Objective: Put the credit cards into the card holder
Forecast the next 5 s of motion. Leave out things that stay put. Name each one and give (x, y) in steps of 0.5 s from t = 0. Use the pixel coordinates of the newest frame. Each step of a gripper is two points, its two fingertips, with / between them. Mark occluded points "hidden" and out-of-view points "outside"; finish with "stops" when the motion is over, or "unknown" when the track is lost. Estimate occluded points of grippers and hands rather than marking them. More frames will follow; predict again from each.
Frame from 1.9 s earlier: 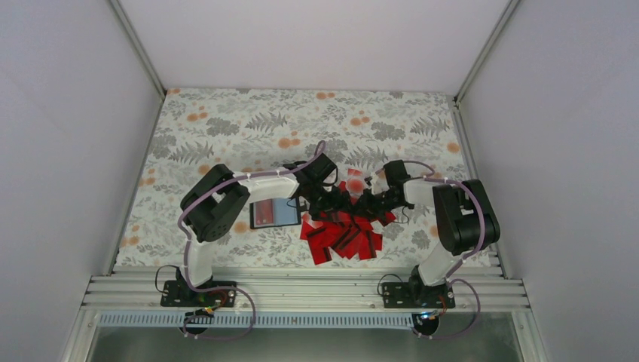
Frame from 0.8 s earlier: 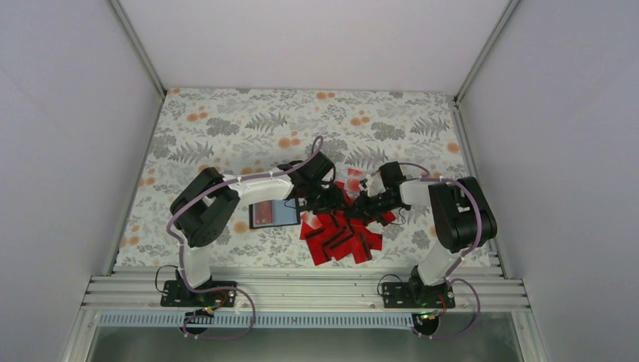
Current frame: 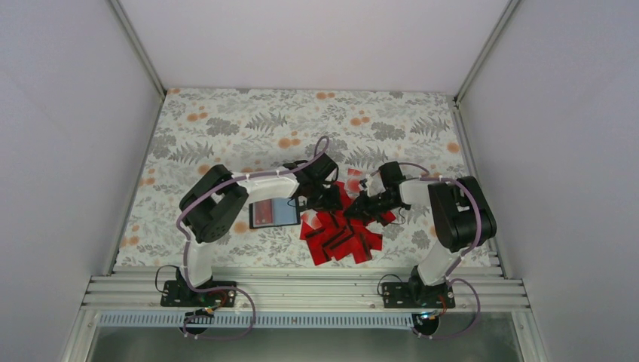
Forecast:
red credit card: (340, 200) (341, 200) (337, 192) (292, 185) (261, 198) (264, 212) (266, 213) (267, 214) stops
robot's left gripper: (336, 209)/(342, 209) (341, 205)/(341, 205) (334, 197)/(335, 197) (293, 189)/(293, 189) (258, 203)/(258, 203) (265, 215)/(265, 215) (267, 216)/(268, 216) stops
robot's right gripper: (344, 216)/(345, 217) (344, 216)/(345, 217) (346, 201)/(347, 201) (332, 183)/(339, 187) (304, 189)/(312, 190) (294, 208)/(302, 208) (293, 217)/(301, 217) stops

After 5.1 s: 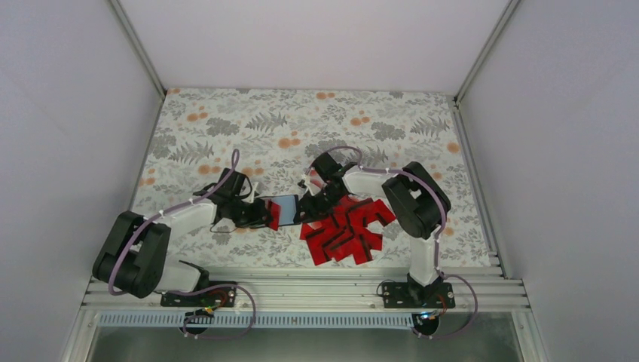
robot's left gripper: (272, 219)/(272, 219) (273, 216)/(273, 216) (273, 213)/(273, 212) (273, 210)/(274, 209) (274, 210)/(274, 210) (275, 210)/(276, 210) (272, 213)/(274, 212) (269, 212)/(275, 210) (262, 209)/(277, 205) (264, 209)/(279, 206) (268, 210)/(283, 208)
robot's right gripper: (295, 222)/(303, 222) (294, 221)/(301, 222) (293, 221)/(301, 222) (294, 221)/(300, 222) (296, 221)/(300, 221) (291, 212)/(295, 212) (288, 204)/(293, 204) (293, 206)/(297, 206) stops

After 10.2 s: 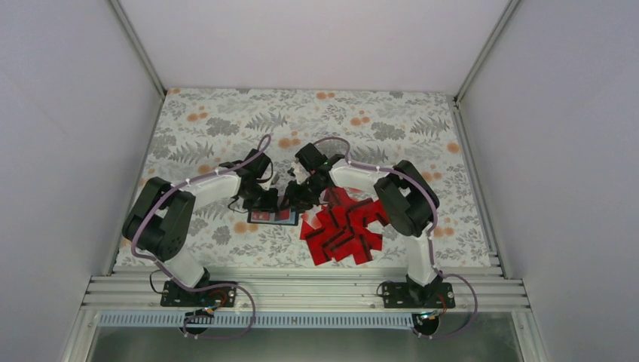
red credit card: (283, 208) (282, 207) (279, 207) (263, 208) stops
robot's left gripper: (273, 210)/(277, 210) (267, 203)/(274, 204) (251, 197)/(265, 197) (241, 189)/(256, 189) (245, 188)/(261, 188) (286, 198)/(300, 202) (329, 190)/(341, 194) (357, 192)/(366, 195) (357, 200)/(367, 202) stops
robot's right gripper: (281, 209)/(289, 210) (279, 209)/(286, 210) (277, 209)/(285, 210) (257, 196)/(265, 197) (291, 201)/(301, 201) (346, 210)/(362, 216) (367, 215)/(379, 229) (370, 207)/(377, 222) (368, 208)/(374, 221) (366, 207)/(370, 217) (366, 208)/(370, 216)

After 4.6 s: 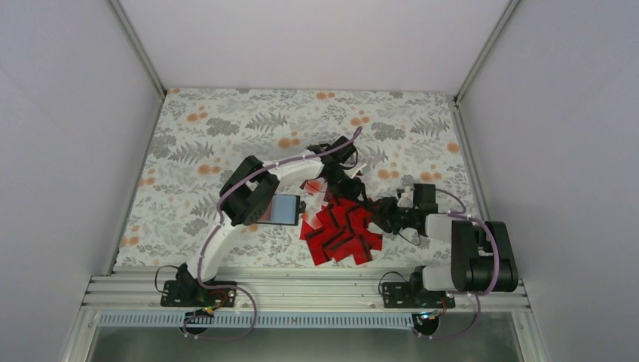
red credit card with black stripe: (371, 211) (372, 208) (373, 208) (373, 210) (373, 207) (370, 184) (347, 151) (309, 121) (299, 117) (293, 116) (279, 113)
robot's left gripper: (358, 202)/(367, 205) (360, 204)/(369, 206) (362, 208)/(370, 209) (362, 213)/(366, 214) (358, 208)/(365, 210) (334, 180)/(345, 180) (303, 140)/(313, 138) (292, 128)/(296, 123) (289, 121)/(291, 116) (289, 118)/(290, 116) (278, 112)/(278, 112)
robot's right gripper: (366, 207)/(370, 217) (367, 205)/(370, 213) (366, 204)/(369, 210) (369, 211)/(370, 214) (371, 208)/(371, 209) (370, 185)/(370, 186) (351, 143)/(351, 144) (310, 120)/(310, 121) (296, 117)/(296, 118) (294, 115)/(294, 116) (294, 115)/(299, 125)

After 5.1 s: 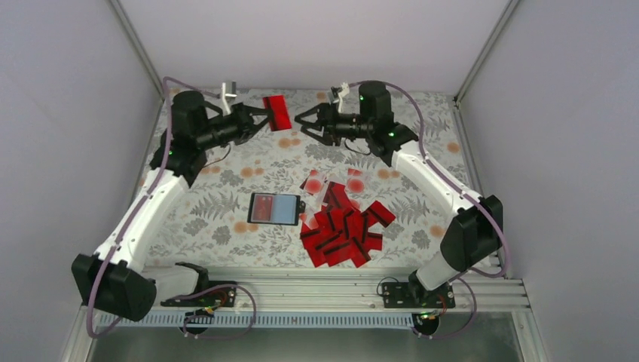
red credit card with black stripe: (278, 113) (245, 170) (242, 181) (245, 188) (252, 199) (260, 209) (262, 208) (264, 208) (265, 206) stops
robot's left gripper: (273, 114)/(273, 113) (241, 171)/(241, 170) (239, 181)/(239, 181) (240, 188)/(241, 187) (249, 199)/(249, 199) (256, 209)/(256, 208) (258, 209)/(259, 208) (260, 207)/(261, 206) (262, 204)/(262, 204) stops
robot's right gripper: (295, 119)/(301, 129) (294, 191)/(303, 194) (281, 240)/(287, 239) (290, 218)/(295, 218) (288, 214)/(294, 213) (279, 183)/(288, 185) (277, 187)/(286, 189) (285, 191)/(293, 194) (286, 192)/(293, 194) (287, 193)/(293, 195) (289, 197)/(295, 199)

